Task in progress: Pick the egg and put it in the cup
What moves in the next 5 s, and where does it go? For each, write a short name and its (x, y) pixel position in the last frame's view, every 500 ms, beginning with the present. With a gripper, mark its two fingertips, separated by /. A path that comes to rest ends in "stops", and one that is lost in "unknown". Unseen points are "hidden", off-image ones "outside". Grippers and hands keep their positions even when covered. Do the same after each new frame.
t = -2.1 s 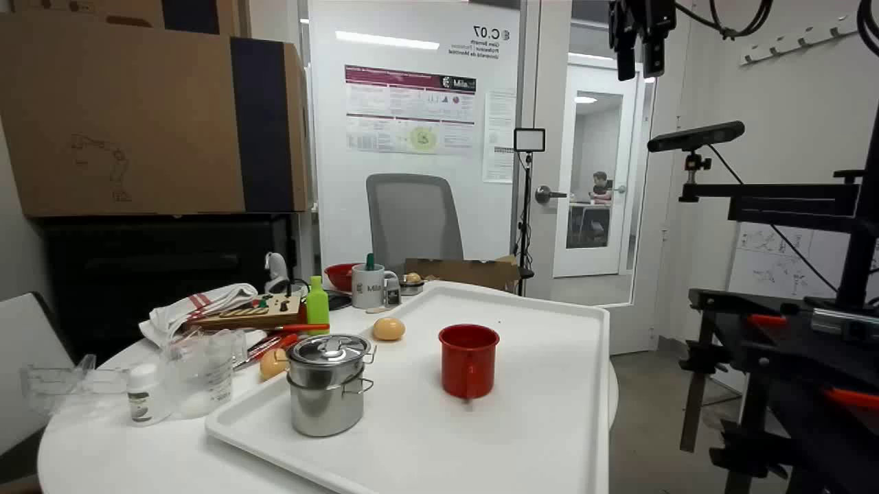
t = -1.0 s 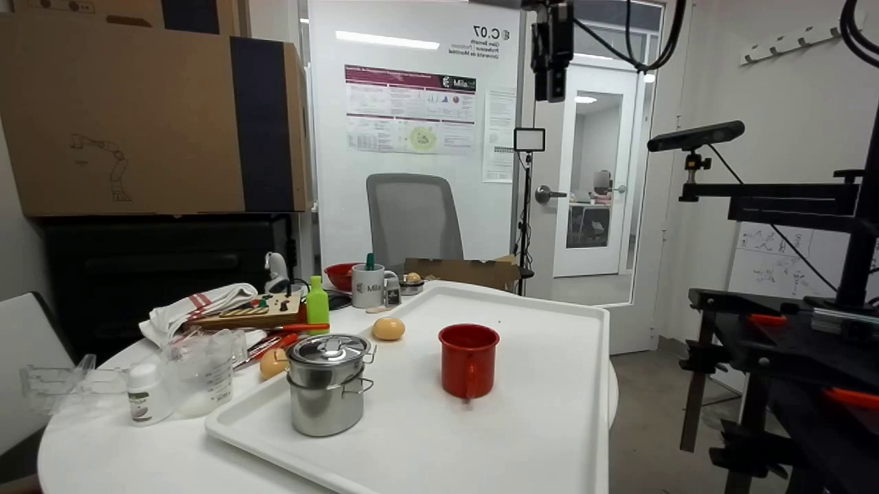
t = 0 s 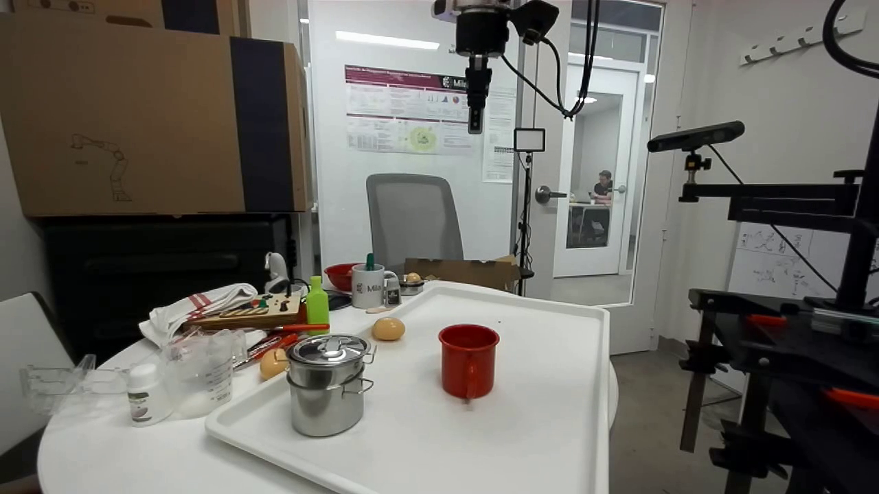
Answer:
gripper: (476, 132)/(475, 135) (459, 153)/(452, 159) (436, 193)/(426, 204) (417, 214)/(405, 227) (414, 217)/(402, 229) (401, 245)/(387, 255) (396, 278)/(383, 290) (400, 304)/(388, 318) (405, 309)/(392, 323) (404, 318)/(393, 333) (393, 313)/(383, 329)

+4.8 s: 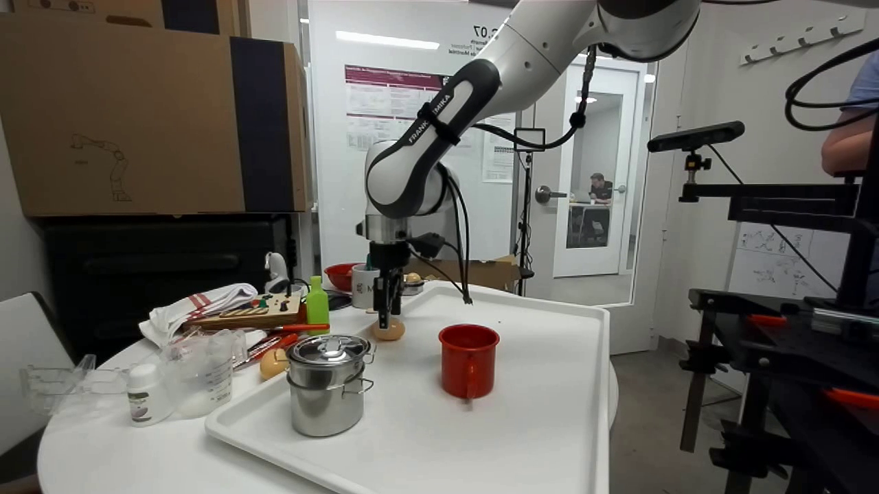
brown egg: (389, 329) (389, 329) (389, 329) (390, 317) (388, 289) (405, 273) (424, 278) (428, 279) (449, 282) (469, 289) (483, 301)
gripper: (397, 315)/(386, 330) (394, 316)/(386, 332) (396, 328)/(390, 345) (390, 333)/(387, 341) (386, 309)/(385, 312) (398, 290)/(397, 293) (426, 308)/(425, 311) (426, 308)/(425, 311) (446, 310)/(445, 313) (467, 318)/(465, 322) (483, 322)/(478, 332)

